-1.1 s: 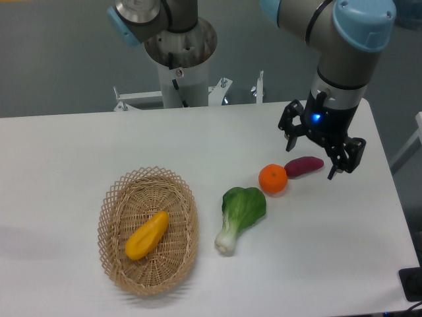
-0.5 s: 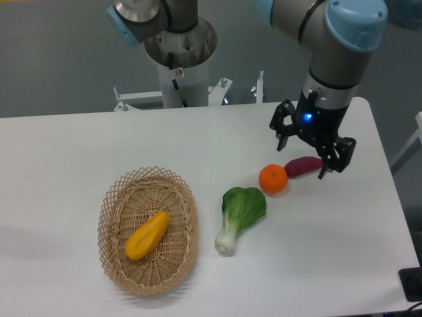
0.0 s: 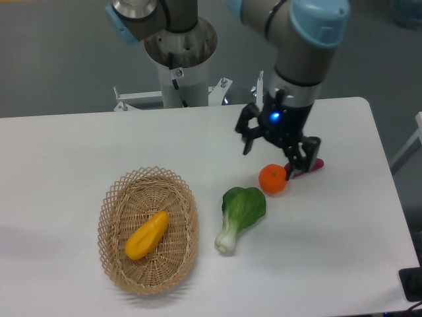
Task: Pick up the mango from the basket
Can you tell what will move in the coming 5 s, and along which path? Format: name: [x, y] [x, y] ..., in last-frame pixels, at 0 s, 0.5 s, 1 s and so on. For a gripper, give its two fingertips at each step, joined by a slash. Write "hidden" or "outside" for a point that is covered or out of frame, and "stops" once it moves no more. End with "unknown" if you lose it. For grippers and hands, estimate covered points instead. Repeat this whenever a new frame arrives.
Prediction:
yellow mango: [147, 235] [147, 235] [147, 235] [147, 235] [147, 235] [147, 235] [147, 235] [145, 235] [146, 236] [169, 231] [218, 221]
gripper: [287, 176]/[248, 152] [240, 191]/[202, 171] [193, 210]/[158, 191] [170, 226]/[139, 206] [168, 229]/[140, 209] [167, 232]/[139, 213] [165, 235]/[137, 217] [161, 233]/[144, 223] [159, 233]/[145, 225] [177, 232]/[161, 223] [236, 217]/[218, 207]

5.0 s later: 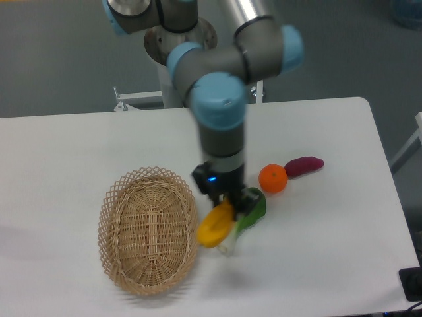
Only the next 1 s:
yellow mango: [218, 221] [276, 190] [306, 174]
gripper: [236, 217]/[218, 207] [295, 188]/[277, 178] [325, 173]/[307, 162]

